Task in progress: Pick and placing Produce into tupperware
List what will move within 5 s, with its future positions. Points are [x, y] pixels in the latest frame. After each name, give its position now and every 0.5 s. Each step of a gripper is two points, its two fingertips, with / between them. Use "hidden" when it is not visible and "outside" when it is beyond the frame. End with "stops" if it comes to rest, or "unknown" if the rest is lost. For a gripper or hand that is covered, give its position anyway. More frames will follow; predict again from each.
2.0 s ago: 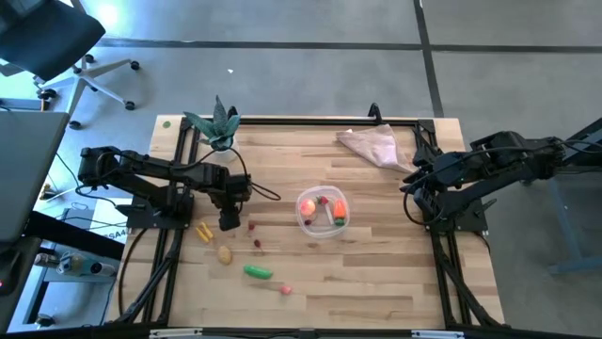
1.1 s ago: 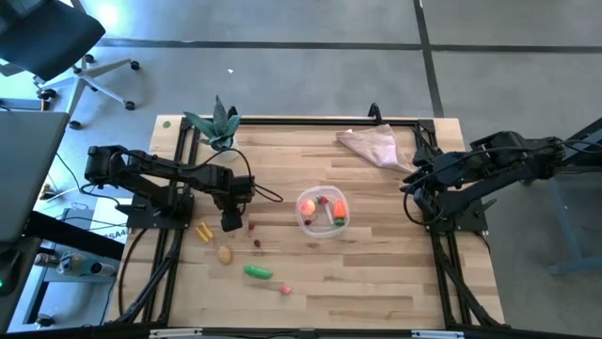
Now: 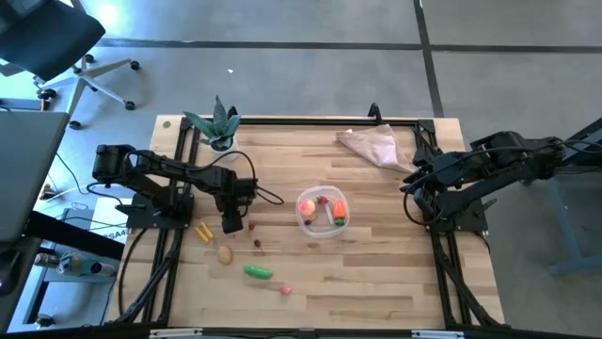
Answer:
robot's left gripper: [233, 214]/[234, 220] [234, 213]/[236, 218] [234, 212]/[237, 217] [234, 213]/[236, 217] [234, 214]/[236, 217] [271, 198]/[273, 202] [321, 167]/[322, 172] [328, 201]/[328, 205] [316, 219]/[316, 223] [311, 218]/[311, 223] [310, 218]/[310, 224]

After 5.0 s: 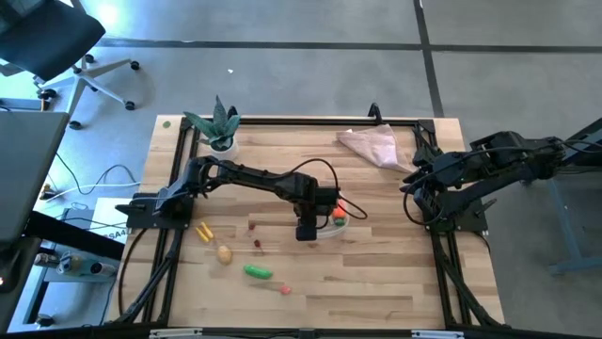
robot's left gripper: [310, 218]/[310, 224] [311, 214]/[311, 222] [291, 203]/[292, 211] [269, 202]/[272, 209] [238, 211]/[245, 215] [250, 218]/[257, 221] [249, 219]/[255, 224] [244, 220]/[250, 225] [250, 223]/[256, 228] stops

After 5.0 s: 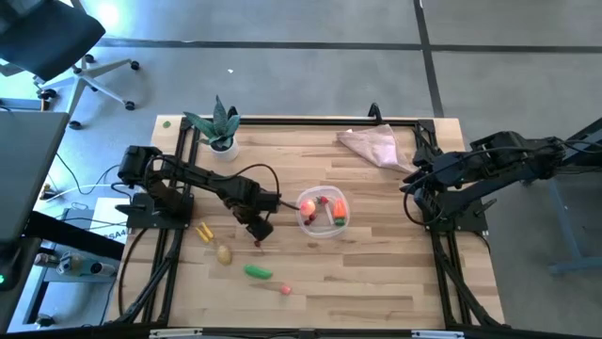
robot's left gripper: [249, 224]/[254, 230] [249, 225]/[254, 230] [249, 224]/[254, 230] [249, 226]/[254, 231] [249, 225]/[254, 230] [249, 225]/[253, 229] [250, 226]/[252, 229] [267, 220]/[270, 223] [327, 188]/[329, 193] [328, 207]/[330, 212] [317, 215]/[318, 219]

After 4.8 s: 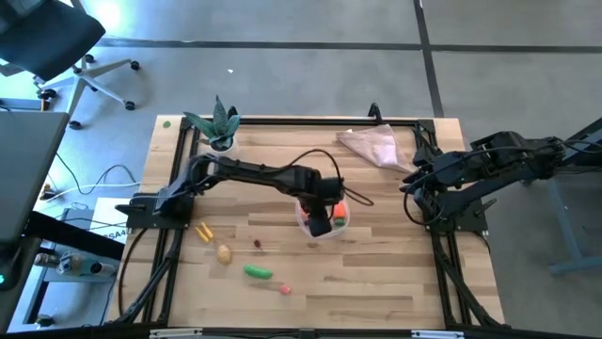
robot's left gripper: [320, 214]/[321, 218] [316, 216]/[317, 220] [314, 219]/[315, 223] [312, 219]/[313, 223] [309, 219]/[310, 223] [309, 219]/[310, 223] [308, 217]/[310, 225] [308, 210]/[310, 219] [290, 204]/[293, 214] [256, 203]/[261, 212] [236, 224]/[245, 228]

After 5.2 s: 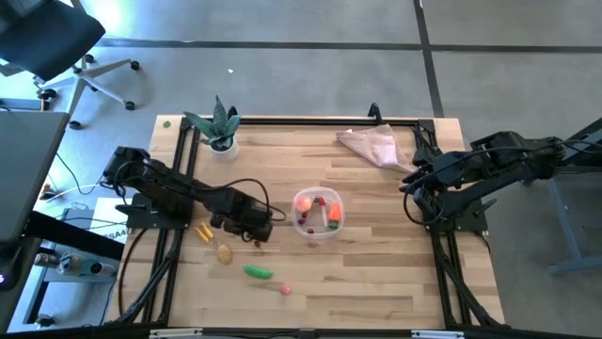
robot's left gripper: [243, 232]/[252, 235] [256, 236]/[266, 235] [253, 242]/[262, 240] [253, 246]/[263, 244] [252, 246]/[261, 245] [252, 246]/[261, 244] [253, 245]/[259, 244] [254, 245]/[259, 244] [268, 238]/[273, 238] [310, 199]/[314, 202] [314, 208]/[317, 212]

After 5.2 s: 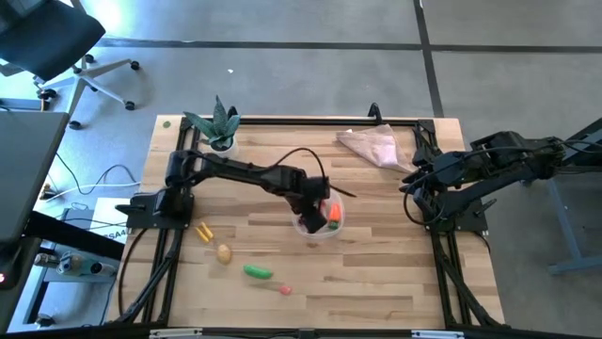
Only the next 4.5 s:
clear plastic tupperware: [318, 212] [318, 212] [318, 212] [318, 212] [318, 212] [311, 212] [305, 212] stops
orange toy carrot: [334, 215] [334, 215] [334, 215] [334, 215] [334, 215] [328, 217] [320, 219] stops
robot's left gripper: [310, 214]/[312, 217] [303, 214]/[306, 218] [301, 215]/[303, 219] [301, 215]/[303, 219] [300, 217]/[303, 221] [292, 212]/[297, 222] [287, 208]/[293, 217] [292, 199]/[299, 209] [279, 206]/[284, 219] [242, 216]/[249, 226]

